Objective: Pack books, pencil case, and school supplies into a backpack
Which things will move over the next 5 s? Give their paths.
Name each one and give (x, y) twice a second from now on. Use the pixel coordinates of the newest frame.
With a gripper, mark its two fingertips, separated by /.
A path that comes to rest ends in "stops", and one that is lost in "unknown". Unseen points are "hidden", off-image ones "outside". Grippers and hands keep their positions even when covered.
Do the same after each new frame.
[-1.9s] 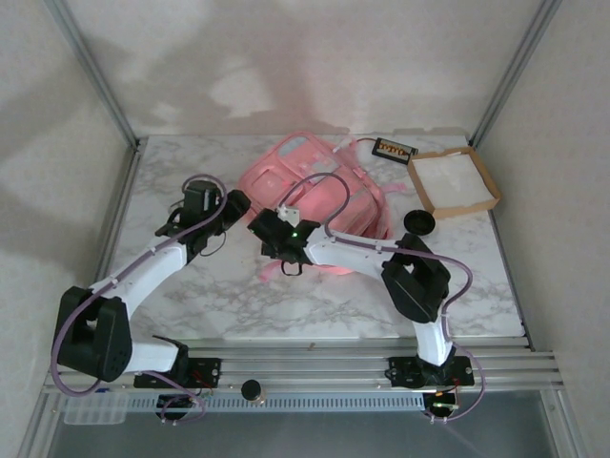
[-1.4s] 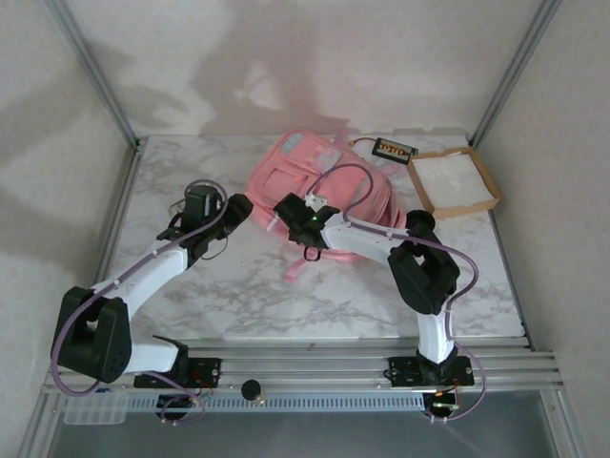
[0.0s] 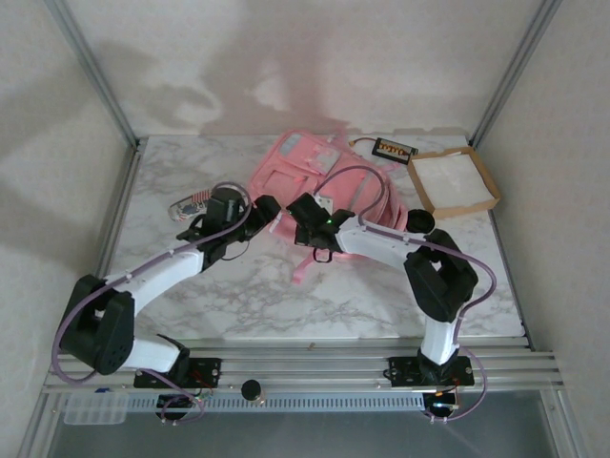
pink backpack: (323, 195) (324, 195) (316, 190) (309, 188) (307, 189) (306, 189) (305, 188) (295, 195) (284, 201) stops
robot's left gripper: (269, 219)/(284, 207) (297, 218)/(304, 212) (286, 202)/(287, 202) (264, 200)/(273, 192) (298, 231)/(307, 219) (309, 234)/(316, 223) (311, 226)/(311, 225) (278, 224)/(279, 224) (226, 216)/(240, 204) (269, 248)/(278, 234) (294, 243)/(299, 231)
robot's right gripper: (310, 229)/(311, 229) (308, 230)/(309, 230) (332, 235)/(333, 235) (332, 232)/(333, 232) (329, 235)/(330, 235) (328, 233)/(329, 233) (328, 231)/(329, 231) (344, 225)/(345, 224) (317, 232)/(318, 232) (314, 236)/(314, 236) (313, 237)/(314, 237)

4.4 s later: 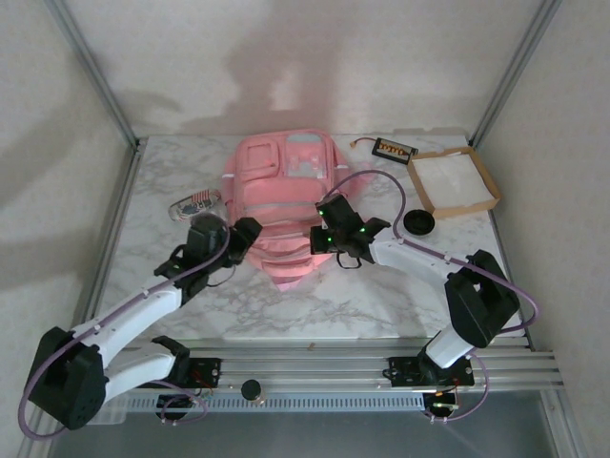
robot's left gripper: (255, 240)/(266, 227) (289, 249)/(295, 236) (301, 242)/(303, 235) (297, 235)/(298, 234) (283, 234)/(284, 234) (263, 233)/(263, 232) (255, 226)/(256, 226) (233, 224)/(246, 215) (253, 235)/(268, 226) (248, 228)/(262, 219) (252, 223)/(264, 215)
robot's right gripper: (314, 236)/(315, 236) (313, 237)/(314, 236) (314, 238)/(314, 238) (323, 233)/(323, 233) (334, 217)/(335, 217) (330, 204)/(331, 204) (330, 208)/(332, 208) (339, 199)/(353, 201) (294, 193)/(310, 194) (294, 196)/(308, 197) (291, 202)/(301, 202)

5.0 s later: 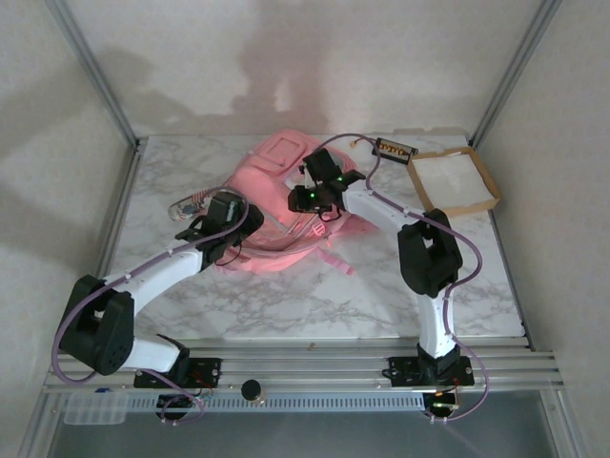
robot's left gripper: (252, 223)/(264, 215) (253, 224)/(267, 215) (278, 244)/(291, 234) (282, 232)/(293, 224) (280, 234)/(290, 227) (280, 230)/(281, 229) (268, 234)/(270, 233) (273, 240)/(274, 239) (276, 244)/(277, 244) stops
robot's right gripper: (292, 202)/(301, 202) (290, 200)/(291, 200) (286, 198)/(286, 199) (284, 196)/(285, 197) (284, 199)/(285, 199) (285, 197)/(286, 197) (297, 196)/(297, 196) (307, 200)/(307, 200) (306, 202)/(322, 212) (286, 214)/(302, 227) (287, 217)/(294, 225)

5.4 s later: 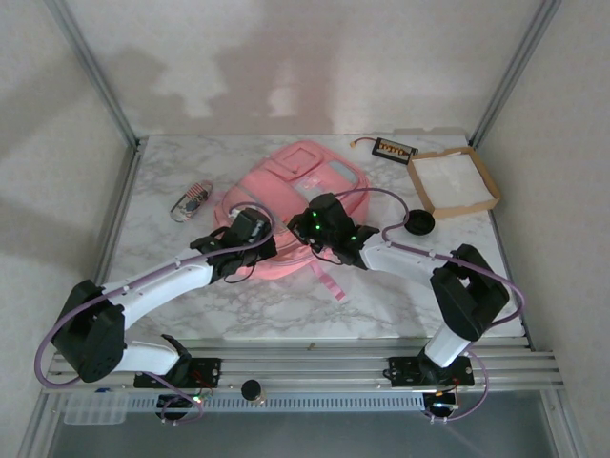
pink backpack: (290, 207) (300, 207) (308, 207) (310, 205) (307, 204) (306, 204) (307, 204) (315, 203) (321, 201) stops
robot's left gripper: (275, 244)/(276, 244) (269, 236)/(270, 236) (288, 239)/(288, 239) (291, 242)/(292, 242) (288, 240)/(289, 240) (288, 239)/(288, 239) (284, 237)/(284, 237) (274, 229)/(274, 229) (255, 210)/(256, 210) (212, 200)/(234, 194) (176, 196)/(203, 182)
robot's right gripper: (291, 220)/(292, 221) (306, 213)/(306, 213) (346, 194)/(347, 195) (334, 212)/(347, 224) (321, 208)/(330, 218) (322, 202)/(333, 213) (324, 212)/(325, 213) (347, 206)/(347, 206) (363, 197)/(364, 198) (358, 182)/(378, 194) (318, 203)/(346, 207)

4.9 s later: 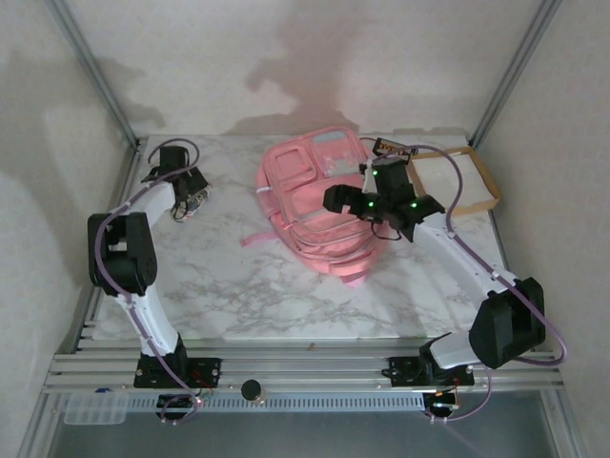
flag-patterned pencil case: (192, 201) (192, 202) (204, 211) (219, 223) (234, 234) (236, 238) hidden hidden (240, 226) (329, 194) (386, 214)
robot's left gripper: (176, 194)/(204, 180) (186, 194)/(213, 180) (210, 212)/(235, 197) (236, 246)/(260, 228) (196, 237)/(217, 213) (181, 239)/(205, 216) (176, 241)/(200, 217) (176, 242)/(199, 218) (174, 219)/(201, 199) (256, 210)/(289, 214) (316, 224)/(341, 247)
robot's right gripper: (327, 197)/(356, 202) (297, 213)/(325, 214) (297, 217)/(325, 216) (295, 215)/(324, 213) (246, 237)/(275, 228) (222, 244)/(248, 234) (226, 246)/(249, 236) (228, 246)/(246, 238) (237, 238)/(257, 230) (322, 205)/(343, 204) (375, 218)/(395, 222)

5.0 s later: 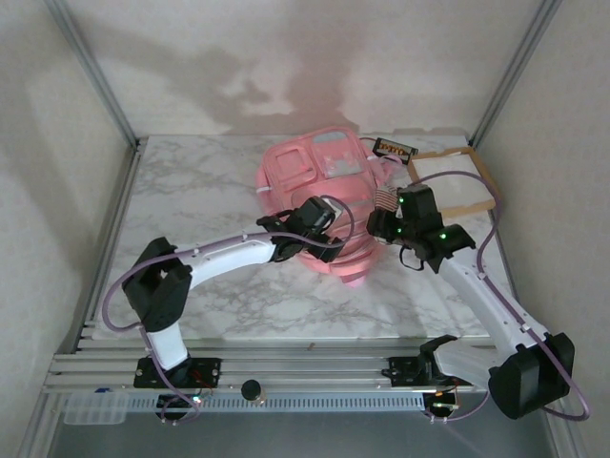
flag-patterned pencil case: (386, 214) (391, 217) (393, 220) (390, 222) (385, 226) (380, 231) (390, 233) (397, 232) (397, 232) (392, 233) (379, 232)
robot's left gripper: (316, 224)/(341, 247) (326, 206)/(345, 229) (334, 207)/(344, 222) (343, 222)/(343, 224) (346, 215)/(347, 216) (350, 199)/(350, 200) (344, 207)/(354, 221) (337, 211)/(349, 235) (339, 202)/(347, 219) (344, 208)/(345, 211) (351, 193)/(352, 194)
robot's right gripper: (375, 218)/(395, 222) (385, 221)/(404, 227) (382, 223)/(401, 228) (381, 224)/(399, 229) (375, 228)/(393, 233) (369, 233)/(386, 238) (381, 236)/(400, 241) (386, 234)/(404, 240) (386, 234)/(404, 240) (384, 235)/(402, 241) (368, 233)/(384, 238)

